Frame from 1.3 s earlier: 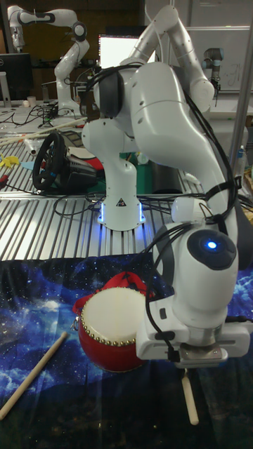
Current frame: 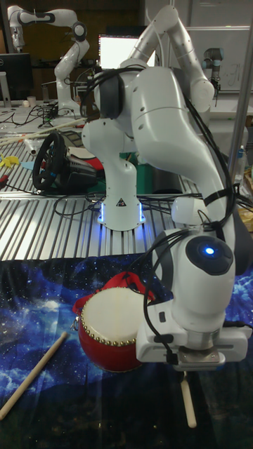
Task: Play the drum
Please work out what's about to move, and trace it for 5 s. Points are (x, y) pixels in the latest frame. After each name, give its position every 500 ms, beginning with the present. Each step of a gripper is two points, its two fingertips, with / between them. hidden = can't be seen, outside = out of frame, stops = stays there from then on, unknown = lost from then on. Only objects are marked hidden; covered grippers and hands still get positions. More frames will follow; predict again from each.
wooden drumstick: (184, 379) (185, 378) (186, 376) (187, 375) (189, 374) (191, 372) (190, 373) (189, 375) (190, 379) (191, 382) (191, 384)
robot gripper: (180, 381)/(189, 381) (181, 380)/(190, 380) (182, 380)/(191, 380) (184, 378)/(193, 378) (186, 377)/(195, 377) (187, 376)/(196, 376) (187, 377)/(196, 377) (185, 378)/(196, 378) (178, 376)/(200, 378) (172, 374)/(205, 378) (168, 372)/(209, 377)

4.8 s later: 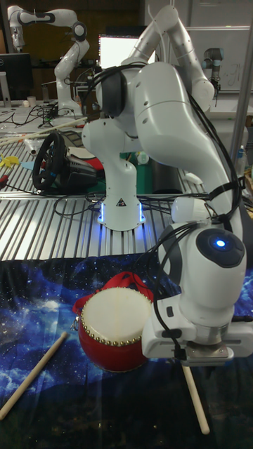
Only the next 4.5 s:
robot gripper: (168, 373)/(208, 378) (170, 370)/(212, 375) (173, 365)/(217, 372) (171, 356)/(217, 363) (165, 342)/(215, 349) (153, 334)/(205, 341) (137, 330)/(189, 335) (120, 326)/(174, 329) (109, 326)/(164, 328) (100, 326)/(157, 326)

